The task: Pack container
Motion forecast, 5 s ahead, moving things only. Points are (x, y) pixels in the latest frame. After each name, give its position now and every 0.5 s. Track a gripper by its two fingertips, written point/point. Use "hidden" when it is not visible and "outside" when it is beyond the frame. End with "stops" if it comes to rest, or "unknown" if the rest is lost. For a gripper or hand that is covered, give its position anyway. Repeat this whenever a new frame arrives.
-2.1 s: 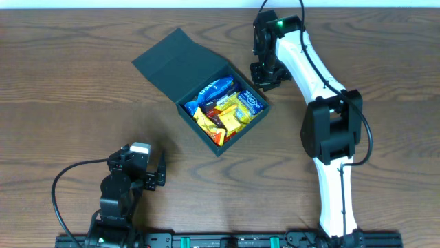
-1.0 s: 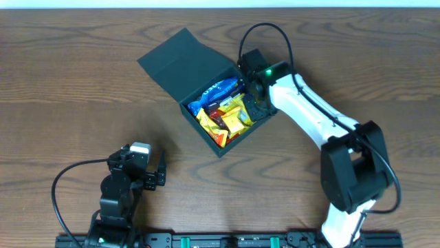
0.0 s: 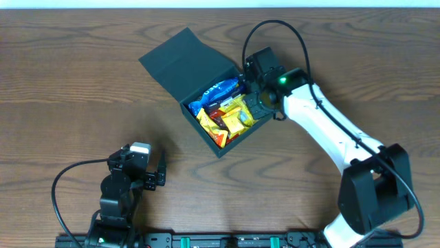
dark green box with hinged lid: (206, 92) (214, 94) (221, 96) (223, 96) (223, 96) (222, 96) (221, 93) (220, 89) stops
blue Oreo packet: (213, 95) (219, 98) (226, 101) (227, 102) (227, 102) (226, 102) (224, 98) (222, 94) stops
blue Eclipse gum pack: hidden hidden (269, 121) (269, 121) (269, 121) (268, 121) (263, 120) (258, 117) stops
yellow and orange snack packet: (212, 127) (217, 130) (222, 133) (223, 134) (223, 134) (222, 133) (215, 129) (208, 123) stops
small yellow snack packet: (233, 121) (238, 127) (243, 133) (243, 131) (243, 131) (241, 130) (235, 128) (228, 125) stops
yellow candy bag: (239, 111) (245, 117) (251, 124) (252, 125) (252, 125) (251, 125) (246, 123) (239, 118) stops
red snack packet: (222, 123) (227, 127) (232, 130) (233, 131) (233, 131) (232, 130) (226, 127) (219, 123) stops
dark blue snack bar: (224, 99) (230, 103) (237, 107) (238, 107) (238, 107) (237, 107) (234, 105) (231, 102) stops
robot's right gripper: (260, 104)/(260, 104) (270, 114)/(270, 114) (254, 114)/(254, 114) (237, 106)/(237, 106) (215, 106)/(215, 106) (204, 107)/(204, 107) (193, 95)/(193, 95) (184, 80)/(184, 80) (261, 52)/(261, 52) (273, 38)/(273, 38) (261, 35)/(261, 35)

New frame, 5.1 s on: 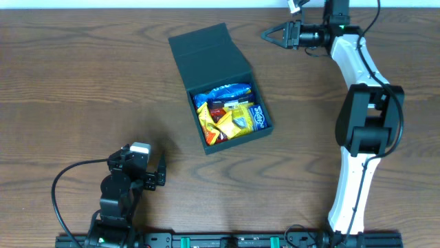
dark green box with hinged lid: (220, 89) (220, 89) (220, 89) (220, 89) (219, 88) (218, 86) (216, 81) (212, 82) (213, 86) (218, 96) (225, 117)
robot's right gripper: (263, 35)/(263, 35) (257, 50)/(257, 50) (252, 61)/(252, 61) (242, 61)/(242, 61) (238, 57)/(238, 57) (237, 54)/(237, 54) (236, 54)/(236, 54) (233, 56)/(233, 56) (233, 49)/(233, 49) (226, 49)/(226, 49) (227, 43)/(227, 43)

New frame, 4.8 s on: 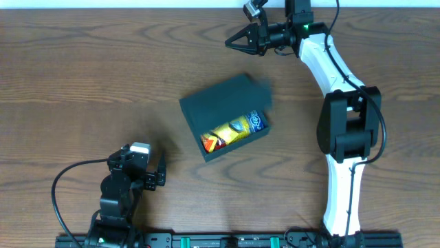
dark green box with hinged lid: (225, 117) (225, 118) (225, 118) (225, 118) (225, 118) (228, 117) (232, 115) (237, 114) stops
robot's right gripper: (227, 43)/(227, 43) (221, 35)/(221, 35) (199, 82)/(218, 66) (184, 112)/(184, 112) (176, 120)/(176, 120) (186, 102)/(186, 102) (198, 89)/(198, 89) (197, 90)/(197, 90) (219, 101)/(219, 101) (239, 145)/(239, 145) (239, 149)/(239, 149)

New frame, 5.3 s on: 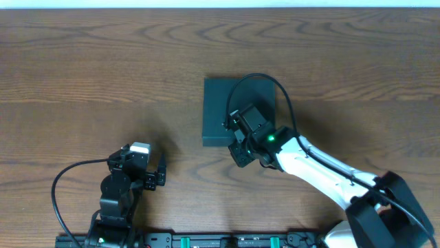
dark green box with hinged lid: (239, 112) (238, 103) (236, 95) (235, 89) (234, 85) stops
robot's right gripper: (237, 149)/(237, 149) (239, 133)/(239, 133) (230, 130)/(230, 130) (233, 118)/(233, 118) (227, 114)/(227, 114) (247, 88)/(258, 82) (292, 95)/(329, 77) (308, 117)/(346, 103) (312, 123)/(353, 112) (321, 126)/(362, 125) (319, 134)/(357, 135)

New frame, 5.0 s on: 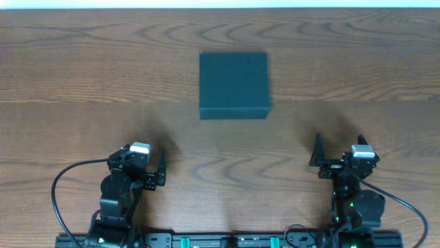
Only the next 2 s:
robot's left gripper: (128, 145)/(162, 152) (128, 145)/(162, 152) (107, 129)/(147, 131) (96, 132)/(137, 129) (100, 138)/(138, 138)

